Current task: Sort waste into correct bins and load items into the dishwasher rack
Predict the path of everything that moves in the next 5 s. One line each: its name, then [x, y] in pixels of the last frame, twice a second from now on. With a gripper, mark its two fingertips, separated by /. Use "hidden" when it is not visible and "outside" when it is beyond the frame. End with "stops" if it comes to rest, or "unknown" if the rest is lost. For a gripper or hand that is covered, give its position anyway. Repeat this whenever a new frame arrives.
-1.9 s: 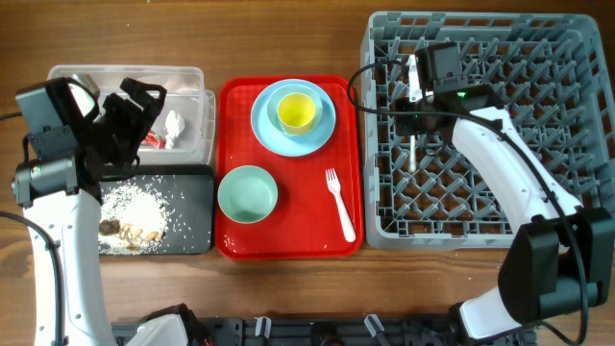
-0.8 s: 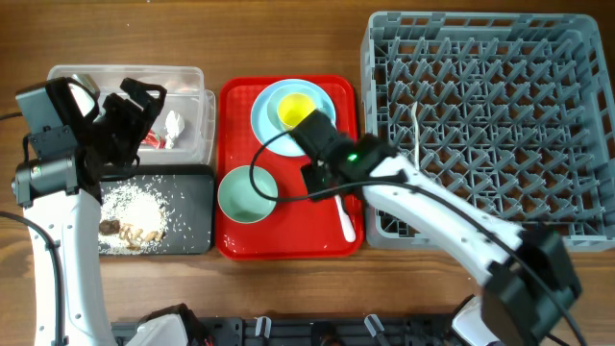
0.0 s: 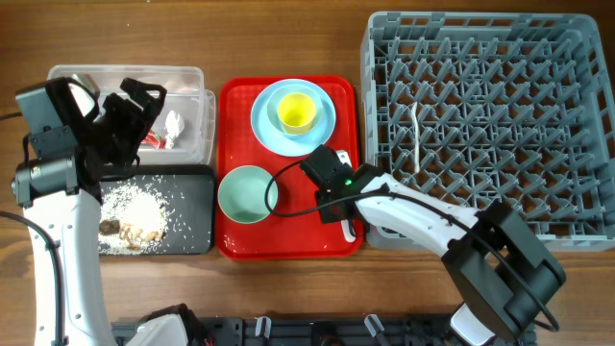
white plastic fork: [341, 204] [358, 161] [396, 127] [418, 126] [410, 141] [406, 146] stops
green bowl: [248, 194] [248, 194] [248, 194] [248, 194] [248, 194] [248, 194] [248, 194] [248, 194] [269, 192] [276, 190] [282, 187]
robot's right gripper: [334, 205]/[343, 203] [327, 187]/[329, 186] [401, 118]/[404, 118] [422, 121]/[424, 121] [411, 129]/[423, 129] [355, 126]/[367, 126] [242, 185]/[250, 180] [251, 194]/[253, 193] [289, 183]/[291, 182] [281, 177]/[293, 170] [252, 212]/[264, 201]

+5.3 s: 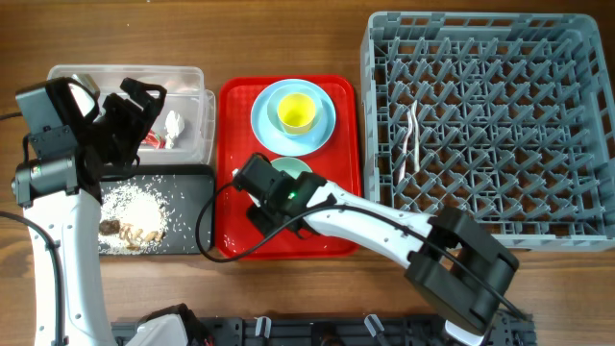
green bowl: [286, 185] [295, 172] [334, 143] [389, 126] [411, 141] [413, 159] [422, 164] [433, 174] [439, 186] [444, 190] [444, 190]
robot's right gripper: [258, 218]/[269, 207] [262, 207]/[263, 207] [339, 134]/[340, 133] [401, 116]/[401, 116] [419, 134]/[419, 134] [420, 150]/[420, 150] [436, 158]/[436, 158] [442, 161]/[445, 169] [461, 169]/[472, 181] [473, 129]/[492, 138] [298, 86]/[317, 75]

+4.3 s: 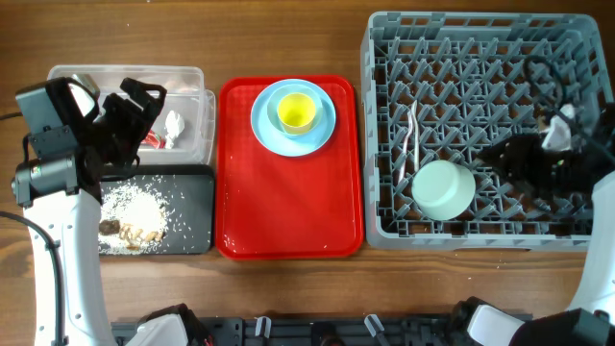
yellow cup: [296, 112] hidden hidden hidden hidden [391, 21] [407, 48] [405, 53] [398, 54] [415, 64] [420, 68]
robot's right gripper: [482, 153]/[496, 165] [368, 82]/[390, 75] [264, 116]/[283, 101] [282, 116]/[286, 113] [297, 63]/[298, 63] [397, 18]/[398, 18] [420, 45]/[420, 45] [425, 45]/[425, 46] [412, 46]/[412, 46] [446, 53]/[445, 59] [477, 66]/[479, 77]

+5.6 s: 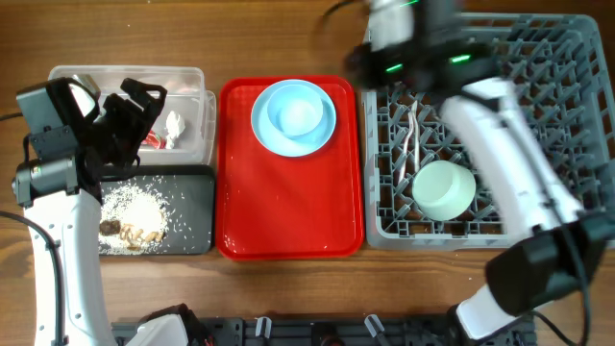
small light blue bowl: [295, 111] [295, 111] [295, 111] [295, 112] [289, 91] [342, 81] [411, 82] [419, 100] [412, 115] [424, 114] [424, 115]
robot's right gripper: [340, 65]/[354, 60] [257, 132]/[271, 121] [267, 132]/[281, 123] [275, 131]/[278, 129] [266, 104]/[266, 104] [352, 59]/[353, 59] [412, 73]/[412, 73] [419, 90]/[419, 90] [412, 106]/[413, 106] [431, 103]/[431, 103] [425, 110]/[425, 110]

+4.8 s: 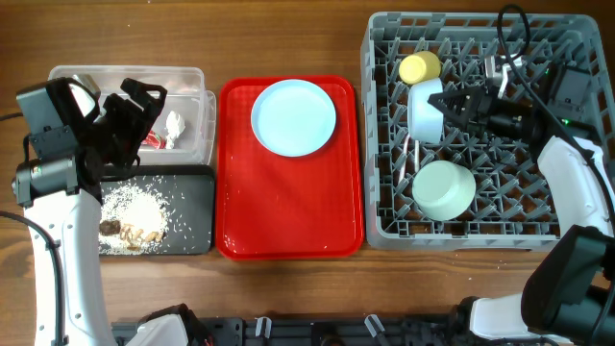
small light blue bowl: [426, 111] [421, 119] [423, 121] [429, 125] [442, 134] [447, 137] stops
light blue plate: [293, 117] [293, 117] [293, 117] [293, 117] [293, 117] [293, 117] [293, 117] [292, 123] [290, 130] [285, 141] [282, 151]
robot's right gripper: [430, 100]/[430, 100] [425, 109]/[425, 109] [425, 109]/[425, 110] [466, 104]/[462, 119] [510, 72]/[503, 86] [323, 78]/[349, 86] [239, 140]/[276, 115] [285, 127]/[285, 127] [278, 164]/[279, 163] [265, 186]/[265, 186] [242, 185]/[250, 179]

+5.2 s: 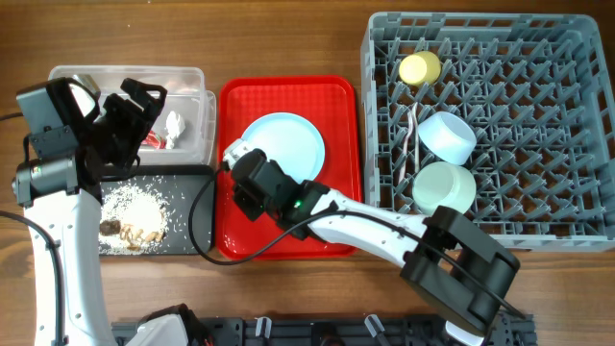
light blue plate: [282, 151] [282, 151] [282, 151] [283, 150] [281, 146] [306, 113] [355, 84] [372, 101] [381, 112] stops
robot's right gripper: [237, 182]/[247, 173] [242, 182]/[255, 169] [244, 185]/[257, 172] [248, 184]/[256, 176] [255, 176]/[255, 176] [267, 101]/[267, 100] [372, 63]/[372, 63] [381, 80]/[381, 80] [384, 96]/[384, 96] [388, 98]/[406, 106] [395, 107]/[439, 102]

